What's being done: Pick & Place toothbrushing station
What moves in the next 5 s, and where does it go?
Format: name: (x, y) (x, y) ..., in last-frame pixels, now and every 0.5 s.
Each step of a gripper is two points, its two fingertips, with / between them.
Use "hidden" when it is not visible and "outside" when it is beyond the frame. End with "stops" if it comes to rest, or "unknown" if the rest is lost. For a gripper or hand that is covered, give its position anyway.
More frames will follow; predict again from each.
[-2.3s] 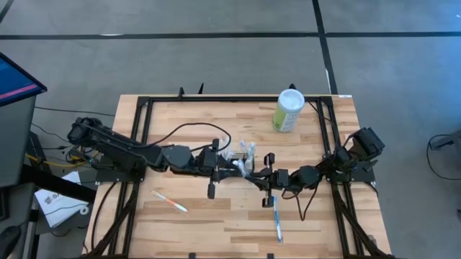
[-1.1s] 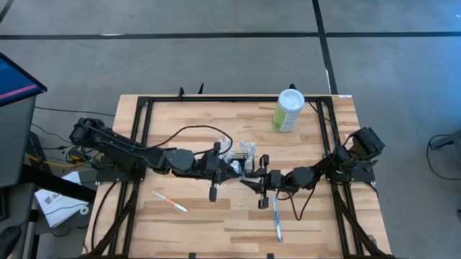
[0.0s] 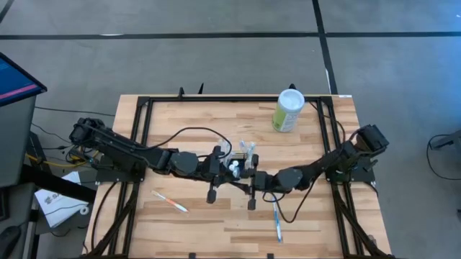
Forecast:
wrapped white toothbrush: (237, 176) (237, 177) (238, 179) (244, 177) (254, 168) (256, 161) (254, 159) stops
robot's left gripper: (240, 175)/(240, 176) (240, 176)/(240, 177) (240, 174)/(240, 178) (235, 172)/(235, 176) (232, 179)/(231, 182) (227, 184)/(227, 188) stops
robot's right gripper: (228, 182)/(228, 178) (231, 182)/(231, 181) (231, 183)/(231, 182) (239, 180)/(239, 179) (247, 168)/(248, 168) (250, 159)/(250, 159) (249, 157)/(249, 156) stops

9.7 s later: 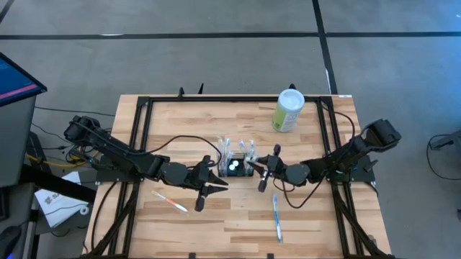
robot's right gripper: (248, 161)/(249, 158) (249, 160)/(250, 159) (249, 163)/(251, 159) (251, 165)/(255, 157) (259, 169)/(262, 161) (270, 183)/(271, 177) (276, 198)/(276, 192) (279, 198)/(280, 194) (275, 198)/(277, 194) stops

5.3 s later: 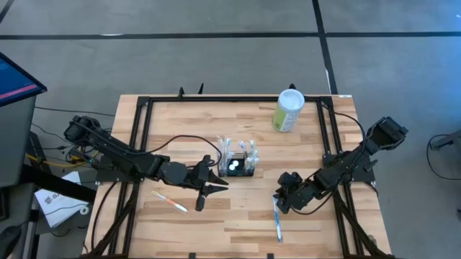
blue toothbrush: (277, 219) (277, 219) (271, 217) (265, 202) (256, 194) (250, 190) (248, 189) (241, 189) (236, 190) stops
robot's left gripper: (228, 184)/(228, 188) (228, 185)/(228, 188) (229, 185)/(228, 188) (228, 185)/(228, 188) (229, 184)/(228, 188) (231, 182)/(231, 185) (233, 174)/(233, 181) (236, 173)/(236, 182) (236, 177)/(235, 186) (237, 176)/(237, 183) (237, 179)/(237, 180)
robot's right gripper: (273, 196)/(275, 192) (272, 197)/(273, 195) (266, 194)/(266, 194) (263, 179)/(263, 179) (257, 175)/(257, 175) (255, 170)/(255, 170) (254, 172)/(254, 172) (246, 172)/(246, 172) (238, 174)/(238, 174) stops

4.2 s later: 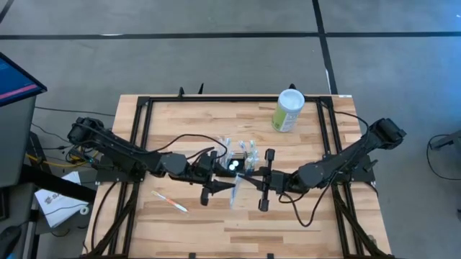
blue toothbrush: (235, 190) (235, 189) (234, 187) (234, 186) (234, 186) (233, 183) (224, 174) (218, 165) (220, 161) (222, 159) (224, 161)
robot's left gripper: (237, 176)/(236, 185) (237, 177)/(237, 181) (237, 179)/(237, 180) (236, 181)/(236, 182) (236, 181)/(236, 182) (236, 181)/(236, 181) (226, 172)/(226, 172) (217, 159)/(217, 160) (219, 156)/(220, 156) (221, 153)/(221, 153) (224, 156)/(225, 156)
robot's right gripper: (239, 175)/(239, 175) (237, 174)/(237, 174) (237, 175)/(237, 175) (237, 176)/(237, 176) (238, 175)/(238, 175) (243, 175)/(243, 171) (248, 173)/(249, 169) stops

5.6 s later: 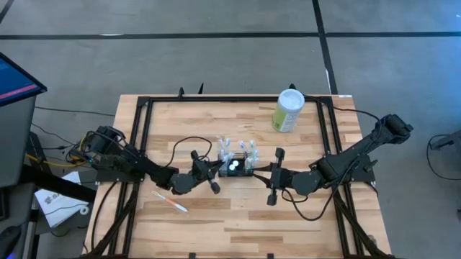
robot's left gripper: (223, 161)/(224, 161) (222, 162)/(223, 165) (219, 160)/(223, 165) (214, 164)/(218, 172) (201, 178)/(202, 185) (187, 188)/(188, 195) (173, 196)/(174, 202) (162, 194)/(163, 201) (159, 191)/(161, 198) stops

